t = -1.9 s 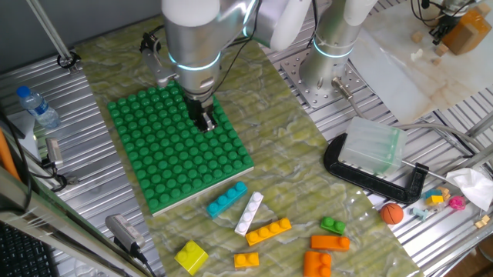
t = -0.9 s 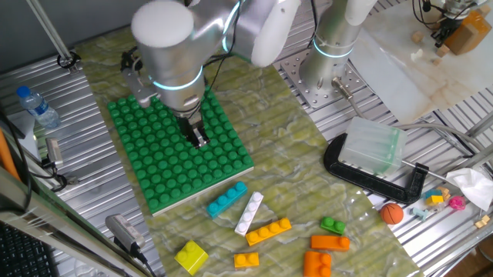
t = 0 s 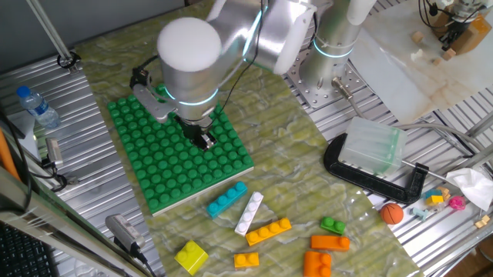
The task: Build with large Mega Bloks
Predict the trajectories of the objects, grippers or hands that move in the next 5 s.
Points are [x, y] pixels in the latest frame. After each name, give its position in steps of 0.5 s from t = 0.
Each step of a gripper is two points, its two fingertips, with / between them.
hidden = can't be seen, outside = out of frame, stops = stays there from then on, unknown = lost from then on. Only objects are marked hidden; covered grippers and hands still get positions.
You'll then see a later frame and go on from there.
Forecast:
gripper: [195, 143]/[195, 143] [200, 160]/[200, 160] [214, 184]/[214, 184] [215, 186]/[215, 186] [216, 185]/[216, 185] [216, 186]/[216, 186] [234, 184]/[233, 183] [235, 193]/[228, 187] [237, 203]/[221, 184] [234, 207]/[218, 188] [232, 205]/[220, 190]

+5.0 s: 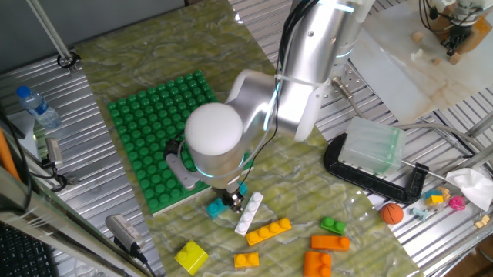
teal four-stud block: [227, 199] [227, 199] [227, 199] [227, 199] [226, 199] [226, 199] [225, 187] [215, 165] [209, 157] [204, 151] [200, 155]
gripper: [232, 205]/[220, 190] [231, 203]/[223, 192] [231, 203]/[223, 192] [232, 202]/[225, 192] [232, 201]/[226, 192] [232, 199]/[226, 192] [231, 189]/[225, 181] [221, 164]/[215, 156] [215, 157]/[209, 150] [210, 151]/[204, 144] [206, 156]/[201, 149]

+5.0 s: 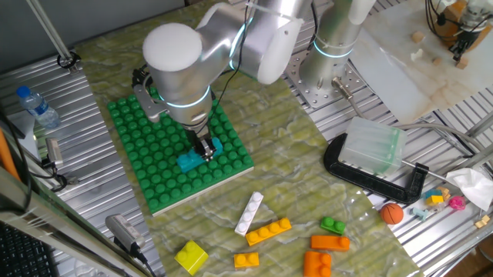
teal four-stud block: [200, 155] [203, 159] [204, 162] [205, 164] stops
small wooden block: [461, 63] [463, 63] [466, 64] [468, 65] [470, 65] [470, 65] [470, 65] [476, 65] stops
gripper: [206, 156]/[201, 149] [207, 160]/[203, 152] [209, 162]/[205, 154] [210, 165]/[205, 158] [211, 166]/[207, 159] [210, 168]/[207, 161] [211, 168]/[207, 160] [214, 165]/[209, 157] [218, 166]/[208, 151] [214, 168]/[206, 156] [210, 161]/[210, 160]

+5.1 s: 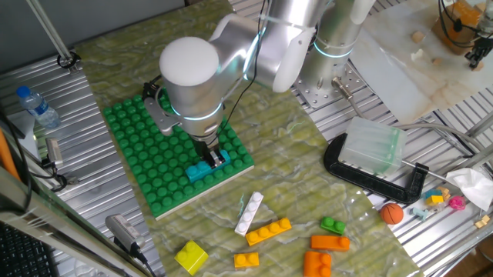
small wooden block: [478, 65] [478, 65] [479, 62] [481, 61] [484, 60] [488, 57] [491, 55] hidden hidden hidden hidden
gripper: [209, 161]/[209, 161] [208, 162]/[208, 162] [210, 163]/[210, 163] [217, 165]/[217, 165] [223, 191]/[223, 191] [235, 207]/[235, 207] [236, 207]/[236, 207] [236, 206]/[236, 206] [243, 222]/[240, 218] [257, 229]/[253, 223] [268, 227]/[265, 220]

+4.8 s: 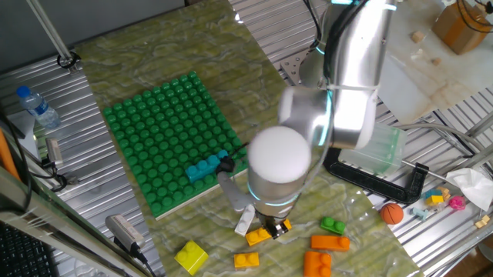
yellow-orange four-stud block: [269, 232] [269, 232] [269, 232] [269, 232] [269, 232] [269, 232] [269, 232] [269, 233] [269, 233] [271, 225] [266, 204]
gripper: [267, 227]/[263, 221] [269, 226]/[265, 220] [269, 226]/[265, 220] [269, 226]/[265, 220] [281, 235]/[273, 223] [279, 236]/[271, 224] [277, 236]/[269, 224] [276, 235]/[269, 225] [275, 234]/[270, 225] [278, 227]/[272, 219] [274, 205]/[268, 197]

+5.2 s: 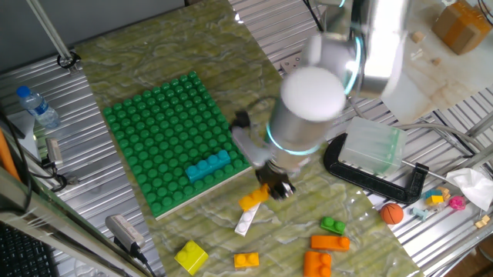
yellow-orange four-stud block: [262, 193] [239, 179] [232, 181] [230, 176] [220, 162] [211, 158] [208, 160] stops
gripper: [270, 193]/[263, 185] [248, 180]/[242, 172] [240, 180]/[234, 172] [240, 180]/[235, 172] [228, 162]/[224, 153] [217, 160]/[212, 152] [215, 160]/[209, 152] stops

